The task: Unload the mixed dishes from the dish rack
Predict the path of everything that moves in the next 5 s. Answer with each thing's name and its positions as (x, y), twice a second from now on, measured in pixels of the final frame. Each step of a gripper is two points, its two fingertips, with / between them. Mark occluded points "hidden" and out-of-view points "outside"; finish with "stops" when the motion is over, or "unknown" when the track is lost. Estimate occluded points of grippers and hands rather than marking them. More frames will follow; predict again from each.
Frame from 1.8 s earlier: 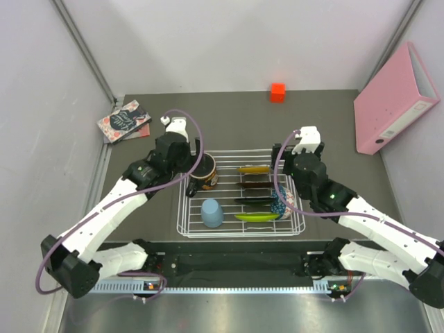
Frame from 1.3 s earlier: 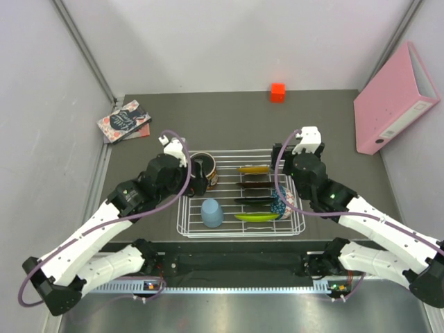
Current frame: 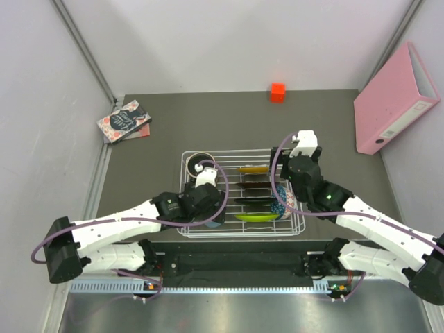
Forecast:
light blue cup: (212, 212) (213, 212) (220, 173) (236, 142) (258, 136) (258, 134) (258, 133) (259, 134) (325, 93) (349, 99) (344, 132)
robot's left gripper: (200, 206)/(223, 212) (203, 208)/(220, 212) (207, 172)/(226, 177) (228, 140)/(238, 138) (252, 133)/(252, 133) (250, 131)/(251, 131) (251, 131)/(251, 130) (251, 132)/(250, 130) (213, 128)/(224, 118) (198, 159)/(213, 145) (201, 167)/(216, 155)
robot's right gripper: (272, 157)/(299, 156) (272, 157)/(299, 156) (275, 152)/(303, 152) (286, 140)/(311, 140) (269, 145)/(289, 140) (285, 146)/(304, 140) (259, 148)/(274, 140) (258, 146)/(258, 146) (325, 92)/(325, 93) (326, 103)/(326, 103) (340, 128)/(340, 128)

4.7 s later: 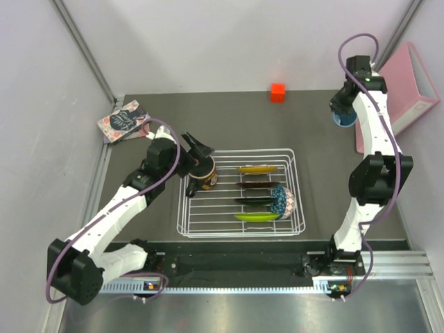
light blue cup: (345, 115) (344, 144) (343, 148) (344, 147) stops
robot's left gripper: (197, 163)/(212, 150) (204, 168)/(219, 156) (205, 169)/(220, 157) (206, 170)/(221, 158) (206, 170)/(221, 159) (194, 158)/(213, 149) (177, 160)/(198, 159) (191, 182)/(204, 186) (184, 182)/(198, 185) (190, 184)/(204, 187) (195, 188)/(203, 190)
robot's right gripper: (335, 112)/(335, 112) (336, 143)/(336, 143) (332, 144)/(336, 146) (331, 141)/(338, 145) (335, 131)/(342, 136) (297, 101)/(314, 104) (278, 145)/(299, 143) (278, 143)/(299, 140) (278, 145)/(298, 142) (279, 150)/(298, 147) (279, 151)/(299, 149)

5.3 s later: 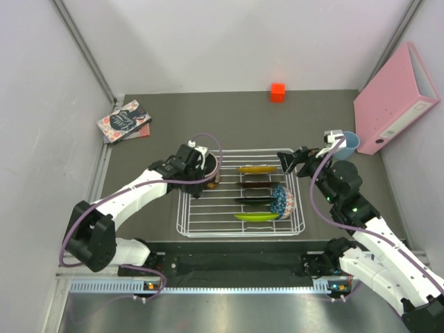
black skull mug with red interior: (205, 172) (211, 159) (217, 144) (224, 129) (230, 129) (236, 121) (243, 103) (247, 97) (247, 99) (245, 103) (247, 108)
robot's left gripper: (196, 191)/(200, 192) (195, 191)/(198, 191) (199, 178)/(203, 178) (222, 154)/(224, 154) (239, 140)/(239, 139) (240, 140)/(239, 139) (247, 105)/(246, 105) (251, 108)/(249, 108) (251, 109)/(250, 108) (253, 114)/(252, 113) (256, 124)/(255, 123)
robot's right gripper: (279, 151)/(299, 149) (279, 152)/(299, 149) (282, 144)/(304, 144) (277, 140)/(295, 138) (274, 142)/(281, 135) (271, 143)/(277, 136) (260, 152)/(259, 153) (264, 130)/(261, 131) (261, 120)/(258, 121) (258, 110)/(255, 110) (254, 113)/(251, 113)

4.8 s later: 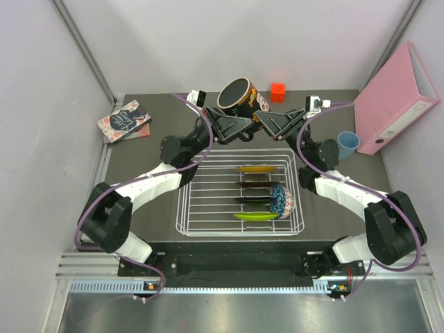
black skull mug with red interior: (243, 106) (254, 112) (260, 120) (282, 112) (348, 124) (353, 169) (353, 181) stops
robot's left gripper: (253, 121)/(252, 120) (258, 129)/(257, 128) (254, 141)/(253, 141) (238, 135)/(237, 128) (208, 142)/(219, 132) (196, 151)/(210, 142) (194, 158)/(209, 149) (196, 160)/(210, 151) (196, 161)/(211, 152) (197, 161)/(212, 153) (199, 163)/(219, 161)
robot's right gripper: (256, 111)/(253, 111) (251, 117)/(250, 117) (255, 122)/(254, 122) (274, 96)/(275, 95) (333, 117)/(336, 118) (347, 164)/(349, 165) (345, 171)/(347, 173) (343, 173)/(345, 175) (343, 161)/(349, 166) (329, 134)/(338, 140) (277, 144)/(296, 140)

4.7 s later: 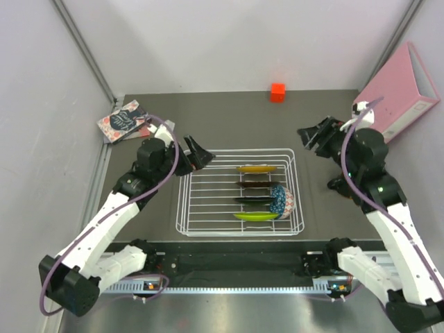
lime green plate: (256, 216) (256, 216) (256, 216) (256, 216) (256, 216) (257, 216) (257, 214) (256, 208) (249, 175) (229, 160) (220, 153)
robot's left gripper: (197, 162)/(214, 156) (219, 172)/(239, 182) (238, 197)/(246, 219) (241, 205)/(244, 224) (245, 209)/(246, 224) (249, 218)/(249, 220) (248, 218)/(248, 220) (247, 210)/(247, 212) (244, 191)/(244, 193) (229, 175)/(229, 176) (225, 167)/(225, 168)
robot's right gripper: (300, 129)/(314, 133) (268, 157)/(285, 152) (280, 151)/(298, 146) (277, 150)/(295, 145) (276, 151)/(295, 146) (276, 151)/(294, 147) (276, 152)/(294, 147) (276, 151)/(294, 146) (281, 143)/(299, 138) (269, 133)/(288, 133) (249, 147)/(267, 146)

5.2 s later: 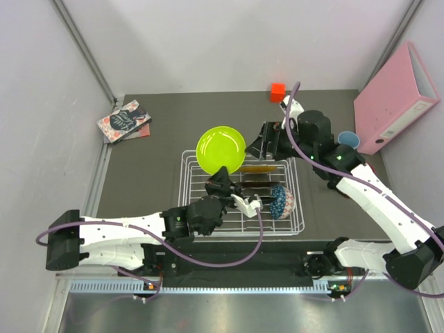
lime green plate: (221, 151) (226, 155) (227, 157) (229, 135) (233, 134) (241, 133) (238, 134) (230, 137) (217, 139) (176, 130) (160, 140)
robot's left gripper: (225, 168)/(226, 169) (230, 172)/(230, 173) (232, 175)/(232, 176) (206, 144)/(229, 162) (157, 138)/(186, 135) (184, 141)/(197, 126) (210, 135)/(211, 120) (217, 135)/(219, 130) (215, 137)/(215, 137) (164, 130)/(164, 129) (156, 147)/(157, 146)
robot's right gripper: (246, 150)/(263, 148) (238, 150)/(250, 148) (241, 150)/(241, 150) (245, 131)/(246, 131) (243, 127)/(243, 127) (261, 126)/(262, 126) (256, 128)/(256, 128) (240, 132)/(240, 132) (235, 130)/(249, 132) (252, 134)/(271, 134) (256, 149)/(275, 147)

